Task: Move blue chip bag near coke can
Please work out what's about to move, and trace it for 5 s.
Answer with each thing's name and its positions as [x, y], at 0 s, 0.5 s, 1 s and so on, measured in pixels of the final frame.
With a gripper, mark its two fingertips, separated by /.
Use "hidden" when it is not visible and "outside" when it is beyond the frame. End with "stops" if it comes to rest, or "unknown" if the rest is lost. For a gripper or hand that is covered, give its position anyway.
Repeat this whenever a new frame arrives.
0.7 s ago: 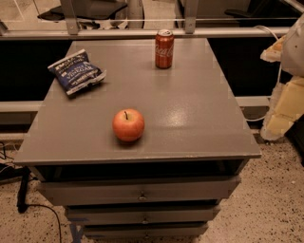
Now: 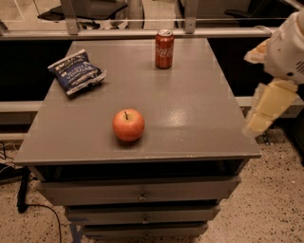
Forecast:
robot gripper: [247, 133]/[246, 58] [221, 121]/[221, 50] [194, 109]/[196, 43] [174, 101]/[177, 37] [152, 97]/[160, 39] [125, 88]/[139, 37] [100, 87]/[120, 41] [77, 91]/[102, 49] [66, 91]/[91, 56] [66, 86]/[85, 61] [76, 72]/[80, 65]

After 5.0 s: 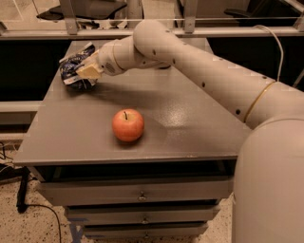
blue chip bag: [79, 68] [111, 66] [143, 64] [171, 62] [190, 63] [202, 62] [198, 59] [195, 59] [190, 58] [182, 60] [179, 61]
red coke can: [164, 49] [164, 49] [164, 49] [164, 49] [164, 49] [164, 49] [164, 49] [164, 49] [164, 49] [157, 48] [152, 48]
robot gripper: [76, 72]/[80, 65] [107, 69]/[112, 61] [138, 66]/[143, 58] [166, 64]/[171, 56] [186, 64]/[192, 56] [199, 63]/[205, 55] [194, 58]/[200, 52] [191, 58]/[198, 52] [187, 56]/[193, 51] [176, 61]/[188, 51] [164, 72]/[192, 46]

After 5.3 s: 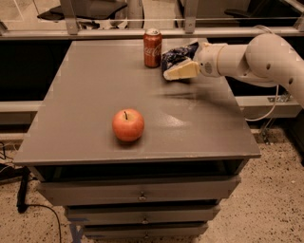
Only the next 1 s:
robot gripper: [165, 75]/[201, 44] [181, 85]/[214, 48] [208, 99]/[237, 55]

